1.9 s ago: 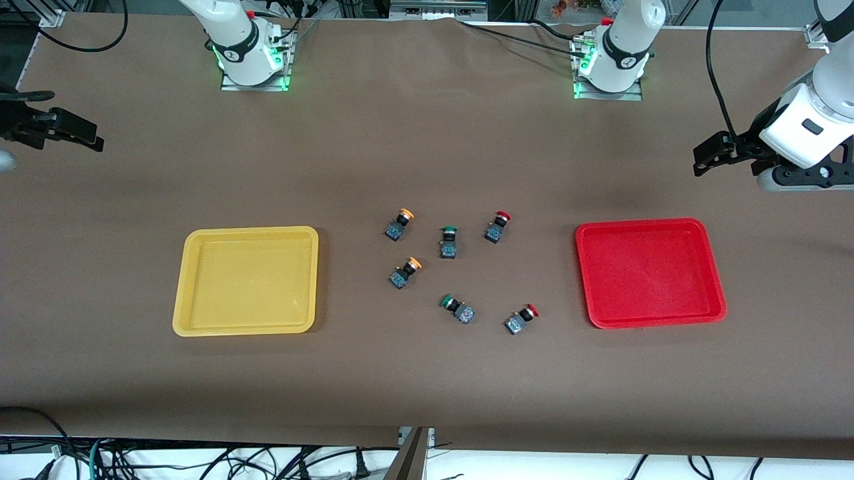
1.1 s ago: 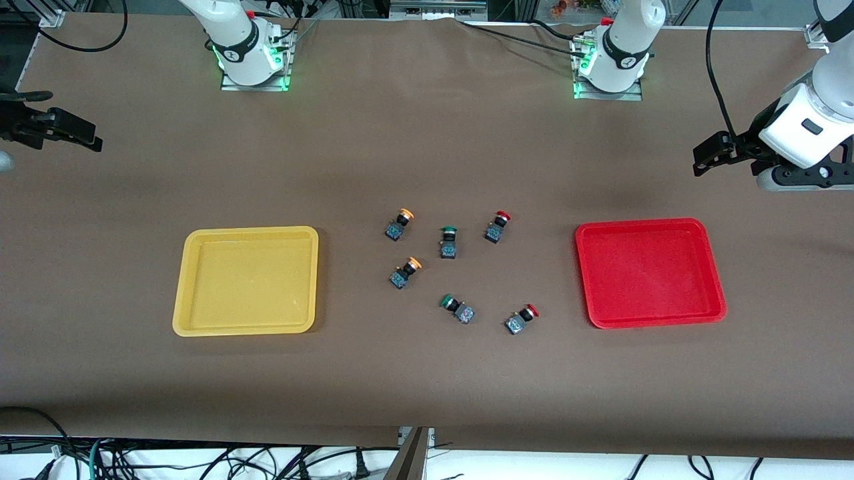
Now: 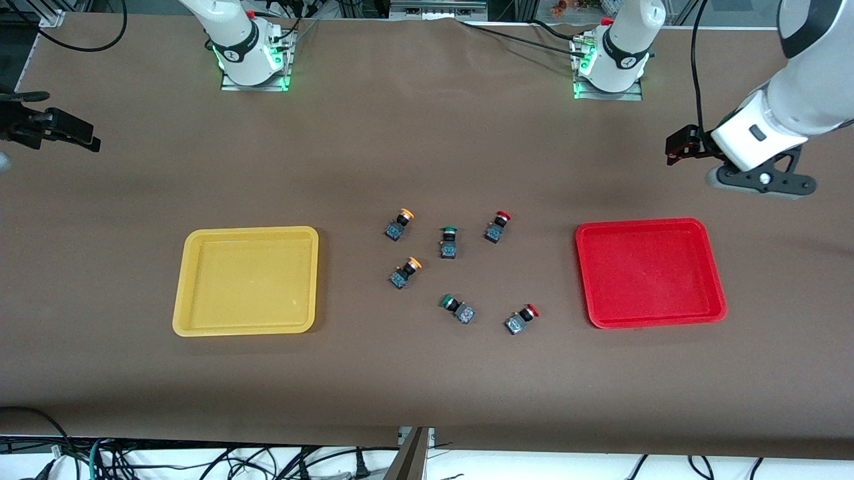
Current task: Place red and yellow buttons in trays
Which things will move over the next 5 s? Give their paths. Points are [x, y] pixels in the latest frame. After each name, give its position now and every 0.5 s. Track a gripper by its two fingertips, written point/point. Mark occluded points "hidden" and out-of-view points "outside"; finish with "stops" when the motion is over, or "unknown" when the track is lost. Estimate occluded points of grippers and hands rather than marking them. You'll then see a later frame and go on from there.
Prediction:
yellow push button: [399, 224] [399, 224] [399, 224] [399, 224] [399, 224] [399, 224] [399, 224] [399, 224] [399, 224] [399, 225] [317, 247]
robot's left gripper: [670, 160]/[722, 168] [589, 169]/[630, 189] [512, 204]/[544, 227] [482, 216]/[509, 237] [481, 216]/[507, 238] [484, 221]/[505, 240] [488, 226]/[501, 237] [495, 222]/[507, 233] [540, 215]/[556, 226] [605, 234]/[619, 247] [623, 252]/[633, 266]
robot's right gripper: [42, 144]/[96, 147] [53, 152]/[106, 154] [83, 176]/[132, 178] [154, 218]/[198, 223] [245, 233]/[283, 247] [321, 237]/[353, 256] [364, 232]/[393, 251] [376, 227]/[403, 247] [382, 220]/[407, 238] [388, 227]/[400, 235] [323, 251]/[337, 258]

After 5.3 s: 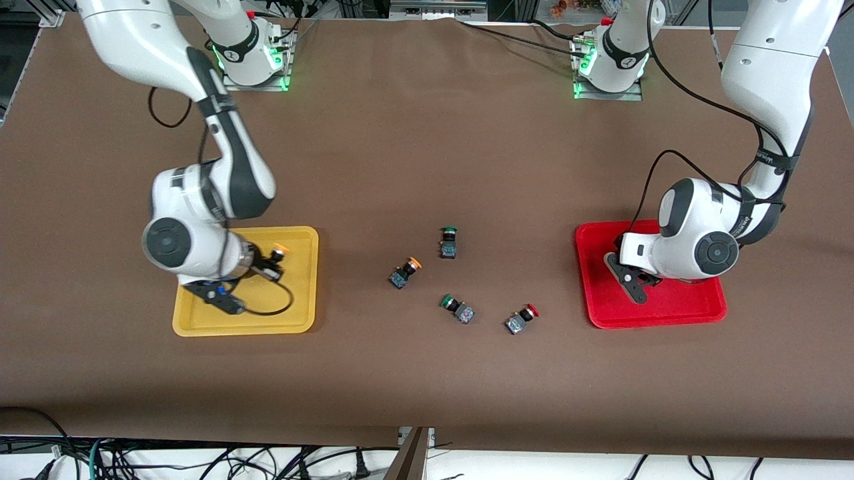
yellow push button: [270, 260] [225, 265] [223, 270] [224, 274] hidden [224, 275] [224, 275] [224, 275] [224, 275] [224, 275] hidden
yellow push button: [404, 272] [404, 272] [404, 272] [404, 272] [404, 272] [404, 272] [404, 272] [404, 272] [404, 272] [375, 280] [312, 285]
red push button: [520, 319] [520, 319] [520, 319] [520, 319] [520, 319] [520, 319] [520, 319] [520, 319] [520, 319] [522, 319] [552, 315]
robot's left gripper: [616, 252]/[626, 267] [611, 252]/[626, 274] [613, 250]/[634, 281] [592, 260]/[613, 296] [577, 272]/[598, 308] [546, 295]/[565, 329] [517, 306]/[539, 337] [507, 307]/[528, 338] [508, 314]/[521, 334] [510, 320]/[519, 333] [539, 310]/[549, 324]
robot's right gripper: [261, 263]/[274, 271] [216, 265]/[229, 273] [208, 269]/[220, 277] [207, 269]/[236, 287] [269, 262]/[298, 282] [340, 266]/[364, 291] [376, 267]/[399, 291] [388, 260]/[411, 283] [397, 261]/[416, 279] [384, 273]/[395, 282] [303, 278]/[317, 285]

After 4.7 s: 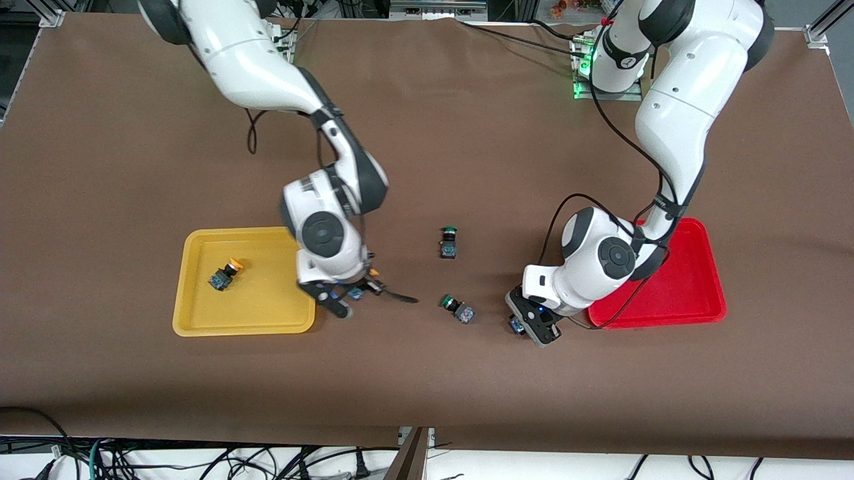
yellow push button: [362, 284] [291, 285] [280, 284] [268, 283] stops
red push button: [523, 319] [566, 313] [606, 303] [645, 293] [654, 291] stops
robot's left gripper: [513, 318]/[522, 331] [559, 307]/[570, 321] [616, 298]/[627, 311] [644, 289]/[654, 302] [643, 285]/[659, 304] [647, 276]/[672, 306] [669, 235]/[701, 265] [697, 198]/[744, 220] [711, 180]/[766, 192] [743, 179]/[799, 173] [736, 169]/[790, 163]
robot's right gripper: [358, 277]/[371, 286] [283, 276]/[298, 282] [257, 276]/[271, 280] [236, 279]/[270, 287] [178, 254]/[221, 259] [104, 208]/[153, 211] [81, 180]/[131, 181] [35, 137]/[89, 140] [49, 127]/[105, 129] stops

